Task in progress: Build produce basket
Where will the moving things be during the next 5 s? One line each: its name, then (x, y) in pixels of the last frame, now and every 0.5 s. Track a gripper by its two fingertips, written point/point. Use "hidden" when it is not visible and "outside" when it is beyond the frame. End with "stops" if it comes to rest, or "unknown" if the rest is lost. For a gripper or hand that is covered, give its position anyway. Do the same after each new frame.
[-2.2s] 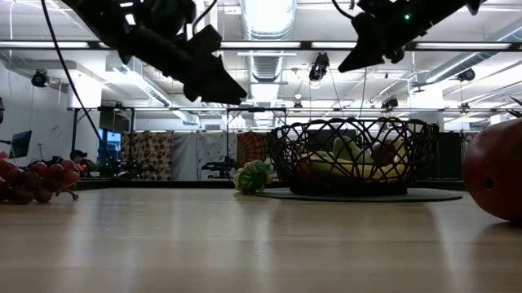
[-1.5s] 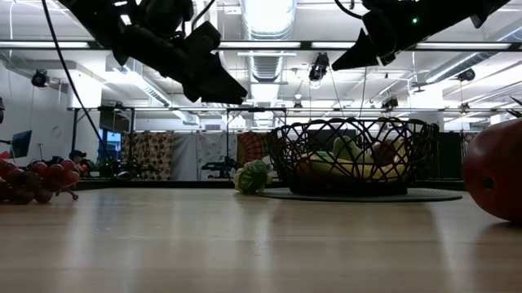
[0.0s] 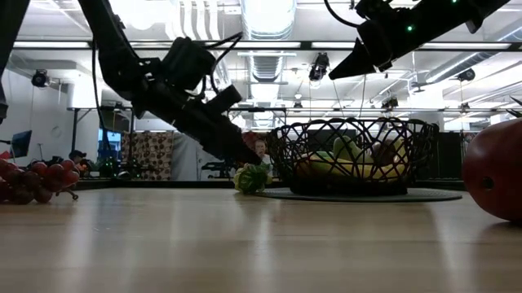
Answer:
green grape bunch: (253, 177) (253, 177) (253, 177) (252, 177) (250, 175) (245, 161) (237, 124) (245, 86) (265, 63) (296, 84) (300, 119)
robot's left gripper: (253, 156)/(259, 162) (250, 157)/(258, 163) (251, 165)/(259, 171) (252, 165)/(256, 167) (253, 166)/(253, 166) (248, 140)/(248, 140) (235, 91)/(236, 91) (242, 41)/(242, 41) (260, 28)/(260, 28) (294, 54)/(295, 54) (301, 94)/(302, 93)
robot's right gripper: (329, 76)/(329, 76) (329, 76)/(329, 76) (329, 76)/(329, 76) (330, 78)/(330, 78) (330, 78)/(330, 78) (330, 78)/(330, 78) (330, 79)/(330, 79) (330, 79)/(330, 79) (335, 76)/(335, 76) (347, 84)/(347, 84) (352, 84)/(352, 84)

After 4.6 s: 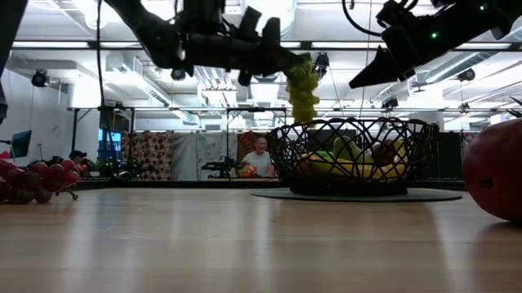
green grape bunch: (302, 90) (300, 126) (299, 131) (297, 133) (296, 133) (296, 135) (294, 141) stops
robot's left gripper: (299, 61)/(300, 61) (301, 97)/(301, 97) (299, 102)/(300, 102) (297, 104)/(298, 104) (297, 105)/(298, 105) (295, 105)/(299, 104) (293, 106)/(302, 103) (286, 77)/(294, 73) (283, 36)/(287, 34) (266, 14)/(267, 9) (267, 14)/(267, 10)
robot's right gripper: (349, 85)/(349, 85) (352, 84)/(352, 84) (352, 84)/(352, 84) (352, 84)/(352, 84) (352, 84)/(352, 84) (352, 84)/(352, 84) (352, 84)/(352, 84) (352, 85)/(352, 85) (346, 72)/(346, 72) (340, 20)/(340, 20) (389, 18)/(389, 18)

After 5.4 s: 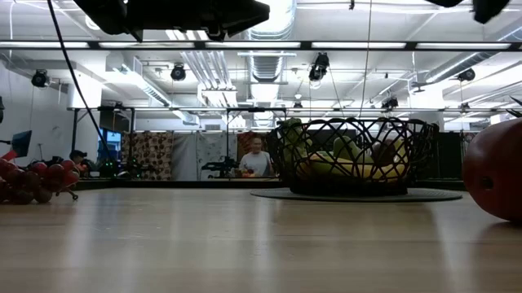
red pomegranate: (512, 170) (512, 170) (512, 170) (512, 170) (512, 165) (475, 139) (426, 114) (377, 88) (358, 99) (363, 120) (363, 131)
robot's left gripper: (267, 14)/(267, 9) (267, 15)/(267, 9) (267, 15)/(267, 9) (267, 15)/(267, 9) (267, 15)/(267, 9) (264, 10)/(265, 5) (250, 10)/(249, 6) (247, 26)/(246, 23) (242, 40)/(244, 41) stops
robot's right gripper: (492, 13)/(492, 13) outside/(489, 81) outside/(472, 105) outside/(494, 127) outside/(490, 162) (495, 106)/(437, 115) outside/(363, 17) (370, 71)/(360, 66) (365, 110)/(342, 101) (371, 125)/(348, 118) (371, 133)/(345, 123)

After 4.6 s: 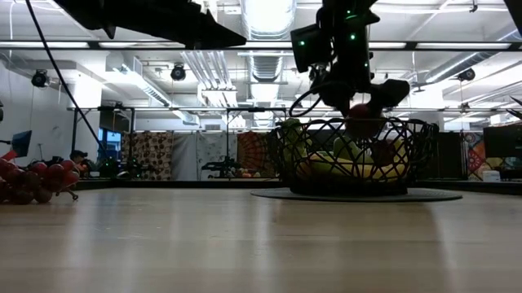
red pomegranate: (364, 122) (363, 134) (365, 137) (365, 137) (365, 137) (366, 137) (367, 137) (368, 137) (353, 135) stops
robot's right gripper: (372, 128)/(349, 121) (371, 132)/(345, 122) (358, 110)/(348, 98) (369, 103)/(370, 103) (372, 131)/(372, 131) (360, 121)/(360, 121) (368, 115)/(368, 115) (371, 134)/(371, 134) (362, 127)/(362, 127) (348, 122)/(348, 122) (354, 123)/(354, 123)

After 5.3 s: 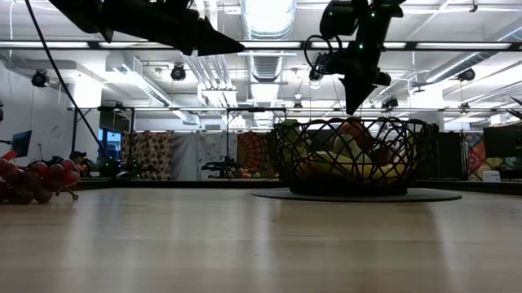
red grape bunch: (31, 181) (31, 181) (31, 181) (31, 181) (31, 181) (31, 181) (33, 181) (50, 179) (126, 148) (208, 106) (252, 74)
robot's left gripper: (240, 47)/(242, 48) (239, 49)/(241, 48) (210, 86)/(210, 79) (79, 129)/(69, 126) (71, 151)/(57, 152) (62, 168)/(47, 169) (63, 169)/(59, 169) (94, 145)/(93, 145) (151, 91)/(151, 91) (202, 2)/(202, 2) outside
robot's right gripper: (349, 115)/(349, 115) (337, 71)/(337, 71) (346, 52)/(346, 52) (353, 60)/(353, 60) (353, 62)/(353, 62) (353, 63)/(353, 63) (353, 63)/(353, 63) (353, 62)/(353, 62) (353, 62)/(353, 62) (353, 64)/(353, 64) (362, 45)/(362, 45)

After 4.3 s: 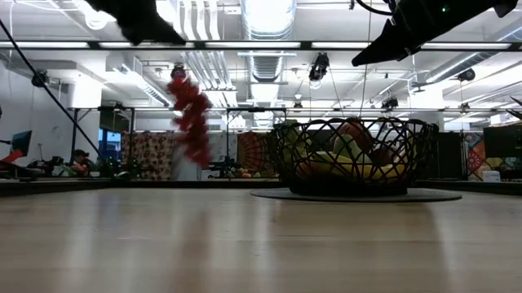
red grape bunch: (191, 119) (234, 87) (278, 55) (321, 38) (358, 76) (364, 102) (344, 118) (342, 129) (339, 138) (336, 142) (336, 142)
robot's left gripper: (183, 44)/(183, 44) outside outside outside (350, 7)/(350, 7) (348, 32)/(348, 32) (344, 42)/(344, 42) (331, 73)/(331, 73) (309, 109)/(309, 109) (301, 115)/(301, 115) (299, 111)/(301, 113)
robot's right gripper: (353, 62)/(353, 62) (357, 59)/(357, 59) (374, 43)/(374, 43) (393, 32)/(393, 32) (395, 31)/(395, 31) (395, 31)/(395, 31) (395, 31)/(395, 31) (395, 31)/(395, 31) (395, 34)/(395, 34) stops

